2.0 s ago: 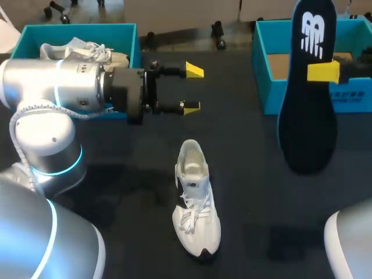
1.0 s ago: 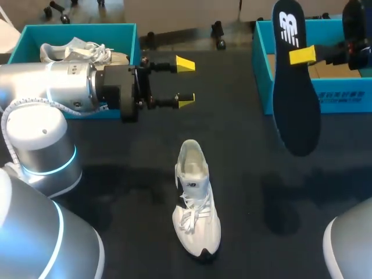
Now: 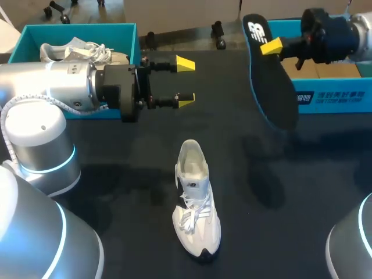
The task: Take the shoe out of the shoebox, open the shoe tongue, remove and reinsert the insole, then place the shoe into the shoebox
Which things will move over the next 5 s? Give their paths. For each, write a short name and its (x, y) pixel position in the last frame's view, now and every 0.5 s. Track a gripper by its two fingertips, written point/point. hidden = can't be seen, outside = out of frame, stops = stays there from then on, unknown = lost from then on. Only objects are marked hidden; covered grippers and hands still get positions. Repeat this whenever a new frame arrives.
black and blue insole: (272, 74) (269, 71) (245, 65) (236, 68) (228, 71) (215, 75) (210, 78) stops
robot's left gripper: (194, 68)/(194, 96) (195, 68)/(194, 96) (195, 68)/(194, 96) (194, 68)/(194, 96) (195, 68)/(195, 96) (200, 68)/(200, 95) (208, 69)/(207, 88) (208, 74)/(207, 85) (208, 76)/(208, 84) (208, 80)/(207, 83) (209, 81)/(209, 83)
robot's right gripper: (260, 53)/(260, 53) (258, 50)/(258, 51) (235, 44)/(235, 45) (223, 50)/(223, 51) (216, 51)/(216, 52) (205, 55)/(205, 56) (205, 59)/(205, 59) (205, 60)/(205, 61) stops

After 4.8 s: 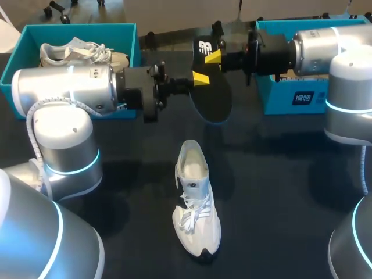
black and blue insole: (210, 80) (212, 81) (211, 81) (208, 81) (201, 81) (191, 83) (177, 87) (169, 94) (165, 98) (164, 95) (163, 92)
robot's left gripper: (209, 81)/(208, 83) (209, 82)/(209, 84) (209, 82)/(209, 84) (205, 81)/(205, 83) (199, 81)/(199, 83) (188, 83)/(188, 85) (174, 86)/(174, 88) (165, 94)/(165, 96) (163, 91)/(163, 94) (161, 88)/(161, 91) (161, 89)/(160, 91)
robot's right gripper: (205, 62)/(205, 63) (206, 62)/(206, 63) (205, 52)/(206, 72) (206, 48)/(208, 79) (208, 50)/(209, 80) (212, 55)/(213, 85) (219, 65)/(220, 94) (222, 67)/(223, 96) stops

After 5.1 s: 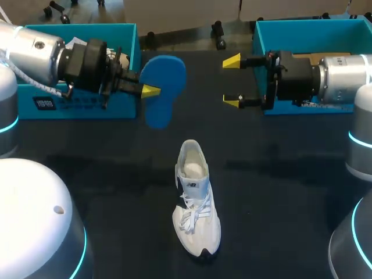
black and blue insole: (162, 91) (163, 89) (166, 94) (169, 99) (173, 105) (176, 110) stops
robot's left gripper: (160, 87)/(159, 89) (161, 84)/(161, 85) (164, 84)/(164, 84) (168, 90)/(168, 89) (172, 94)/(172, 93) stops
robot's right gripper: (222, 67)/(223, 96) (222, 67)/(223, 96) (222, 67)/(223, 96) (222, 67)/(223, 96) (222, 67)/(223, 96) (222, 67)/(223, 96) (219, 67)/(225, 96) (209, 57)/(228, 86) (185, 50)/(214, 77) (166, 49)/(203, 68) (160, 62)/(199, 71)

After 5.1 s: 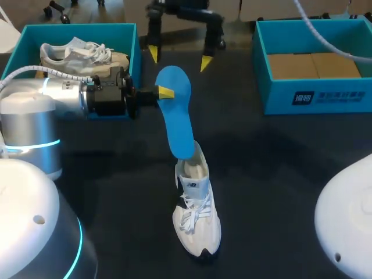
black and blue insole: (177, 110) (177, 110) (177, 111) (177, 111) (177, 111) (176, 111) (172, 109) (165, 99) (158, 86) (156, 75) (156, 75)
robot's left gripper: (174, 96)/(174, 94) (174, 96)/(174, 94) (174, 96)/(174, 94) (174, 96)/(174, 94) (174, 96)/(174, 94) (174, 96)/(174, 94) (170, 94)/(169, 93) (162, 89)/(161, 89) (158, 82)/(157, 83) (155, 76)/(155, 78) (156, 76)/(156, 79)
robot's right gripper: (158, 63)/(198, 71) (153, 65)/(193, 70) (168, 58)/(209, 68) (185, 64)/(221, 79) (193, 63)/(222, 84) (195, 72)/(214, 95) (201, 74)/(210, 101) (206, 75)/(210, 102) stops

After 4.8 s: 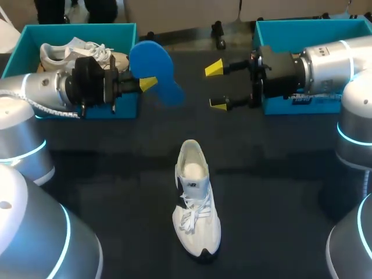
black and blue insole: (156, 73) (156, 78) (162, 87) (165, 79) (168, 72) (166, 73) (163, 74) (166, 77) (170, 80) (173, 82) (175, 84)
robot's left gripper: (156, 76)/(156, 78) (156, 81)/(157, 83) (160, 85)/(161, 87) (164, 82)/(165, 84) (168, 78)/(168, 78) (164, 75)/(164, 76) (161, 75)/(161, 76) (166, 79)/(166, 80) (167, 80)/(167, 82) (171, 83)/(171, 84) (174, 84)/(174, 86)
robot's right gripper: (205, 75)/(210, 102) (205, 75)/(209, 102) (205, 75)/(209, 102) (205, 75)/(210, 102) (205, 74)/(210, 102) (205, 74)/(210, 102) (205, 75)/(209, 102) (193, 80)/(200, 102) (190, 82)/(197, 104) (183, 87)/(190, 105) (179, 93)/(183, 103)

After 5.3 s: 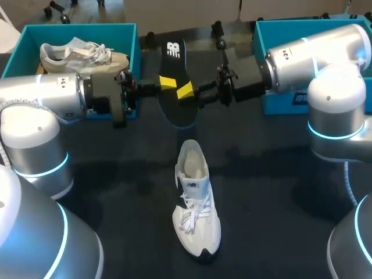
black and blue insole: (177, 84) (178, 85) (179, 86) (179, 87) (182, 90) (185, 92) (187, 92) (193, 94) (198, 96) (195, 101) (191, 105)
robot's left gripper: (176, 84)/(176, 86) (176, 84)/(176, 86) (177, 86)/(177, 87) (178, 86)/(177, 88) (168, 83)/(167, 97) (159, 81)/(150, 109) (157, 89)/(144, 119) (154, 117)/(137, 148) (155, 124)/(138, 153) (156, 141)/(144, 167) (159, 141)/(148, 167)
robot's right gripper: (177, 97)/(180, 103) (179, 97)/(181, 102) (180, 98)/(181, 101) (181, 99)/(182, 100) (186, 105)/(186, 105) (187, 108)/(188, 109) (192, 108)/(192, 109) (203, 115)/(204, 115) (200, 117)/(201, 117) (193, 128)/(193, 127) (192, 130)/(192, 129)

